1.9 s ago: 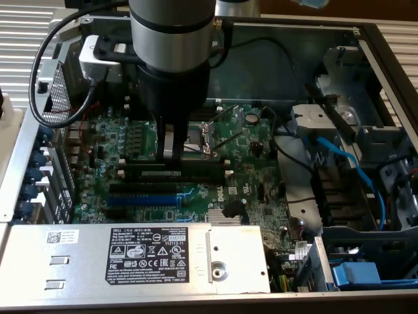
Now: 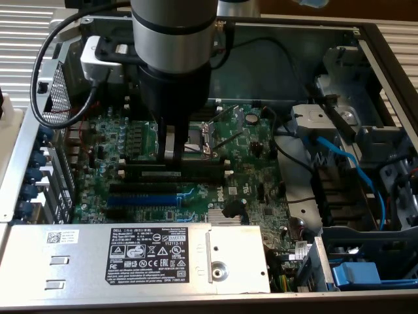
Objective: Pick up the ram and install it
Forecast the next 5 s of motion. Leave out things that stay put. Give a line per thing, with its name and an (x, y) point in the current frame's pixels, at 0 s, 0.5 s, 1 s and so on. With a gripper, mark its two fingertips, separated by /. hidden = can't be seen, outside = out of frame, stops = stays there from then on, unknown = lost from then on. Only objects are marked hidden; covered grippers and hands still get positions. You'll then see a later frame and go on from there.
gripper: (176, 165)/(176, 165) (176, 165)/(176, 165) (176, 165)/(176, 165) (175, 165)/(175, 166) (175, 166)/(175, 166) (175, 166)/(175, 167) (175, 166)/(175, 167) (175, 166)/(175, 166) (175, 162)/(175, 162) (175, 158)/(175, 158) (175, 155)/(175, 156)

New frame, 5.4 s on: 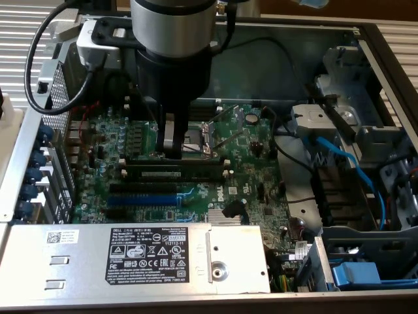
gripper: (175, 155)/(175, 156) (175, 155)/(175, 156) (175, 155)/(175, 156) (176, 155)/(176, 155) (176, 155)/(176, 155) (177, 155)/(177, 155) (179, 155)/(179, 155) (182, 155)/(182, 155) (184, 155)/(184, 155) stops

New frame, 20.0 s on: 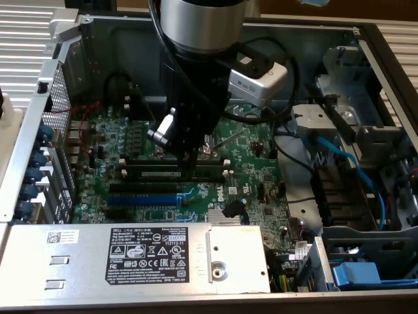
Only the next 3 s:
gripper: (187, 166)/(188, 166) (187, 166)/(188, 166) (187, 166)/(188, 166) (189, 162)/(190, 162) (194, 158)/(194, 158) (198, 153)/(198, 153) (200, 152)/(201, 152)

